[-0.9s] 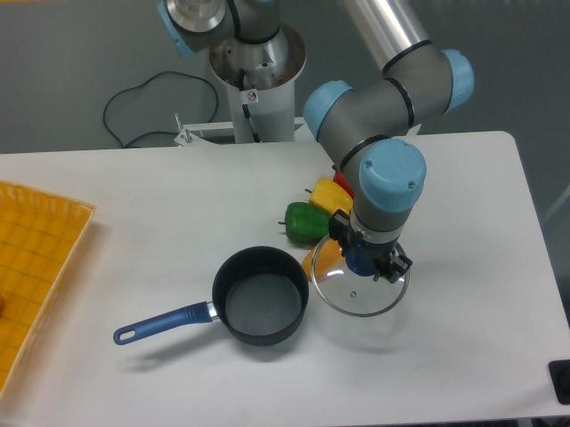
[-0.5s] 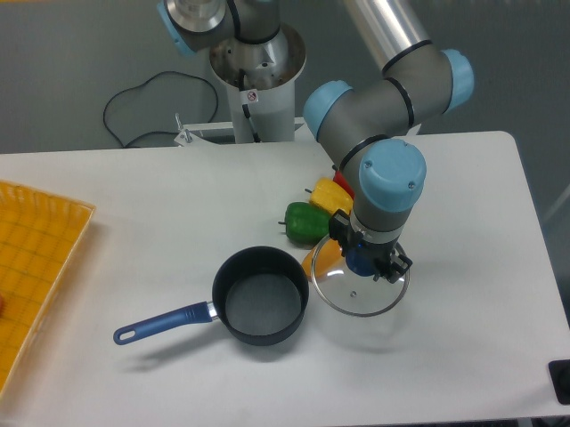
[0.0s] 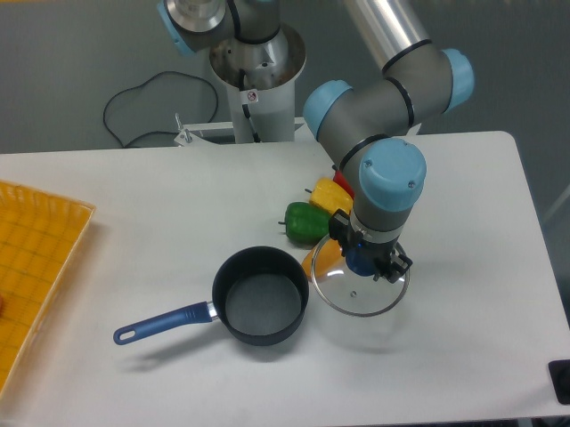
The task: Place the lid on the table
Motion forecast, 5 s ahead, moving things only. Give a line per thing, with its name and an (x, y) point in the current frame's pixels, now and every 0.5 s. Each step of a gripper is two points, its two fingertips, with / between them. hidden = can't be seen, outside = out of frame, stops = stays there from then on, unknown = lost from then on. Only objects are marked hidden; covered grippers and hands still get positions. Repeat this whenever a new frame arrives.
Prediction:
glass lid with blue knob: (361, 275) (361, 275) (364, 275) (375, 277) (386, 282) (398, 287) (402, 292) (401, 295) stops
gripper: (372, 273)/(351, 257) (372, 273)/(351, 257) (372, 274)/(352, 258) (386, 276)/(365, 260) (406, 278)/(386, 262) (413, 287)/(393, 272) (414, 293)/(394, 278) (414, 297)/(394, 282) (411, 298)/(391, 283) stops

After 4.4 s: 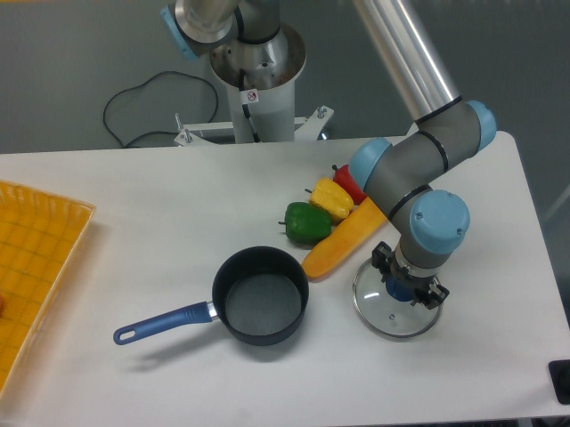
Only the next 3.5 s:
gripper: (409, 298)/(390, 283) (408, 298)/(389, 283) (408, 299)/(389, 283) (409, 300)/(387, 282) (413, 302)/(384, 280) (418, 305)/(381, 275) (421, 297)/(379, 270) (431, 269)/(387, 244)

